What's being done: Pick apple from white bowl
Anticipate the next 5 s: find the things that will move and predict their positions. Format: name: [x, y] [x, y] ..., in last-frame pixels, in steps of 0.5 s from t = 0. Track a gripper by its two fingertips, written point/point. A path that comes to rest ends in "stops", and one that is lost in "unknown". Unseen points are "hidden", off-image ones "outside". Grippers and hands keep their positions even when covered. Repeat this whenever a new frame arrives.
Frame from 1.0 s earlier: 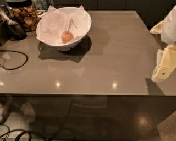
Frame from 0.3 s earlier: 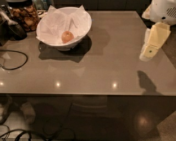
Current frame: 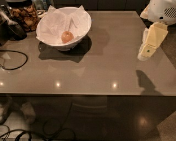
robot gripper: [142, 59]/[141, 52] [127, 47]/[127, 40] [118, 39]/[118, 32] [110, 34]/[111, 28] [97, 34]/[98, 28] [86, 33]/[87, 27] [81, 30]/[82, 24] [71, 24]/[73, 19] [65, 24]/[67, 18] [61, 27]/[63, 21] [59, 30]/[61, 24]

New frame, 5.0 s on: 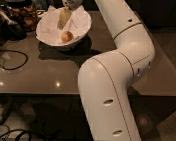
robot gripper: [59, 30]/[61, 24] [59, 32]/[61, 26] [59, 36]/[61, 30] [60, 39]/[62, 32] [62, 42]/[64, 35] [62, 43]/[64, 36] [63, 44]/[65, 37] [63, 44]/[65, 37] [64, 43]/[65, 37] [64, 43]/[65, 37] [63, 41]/[64, 36]

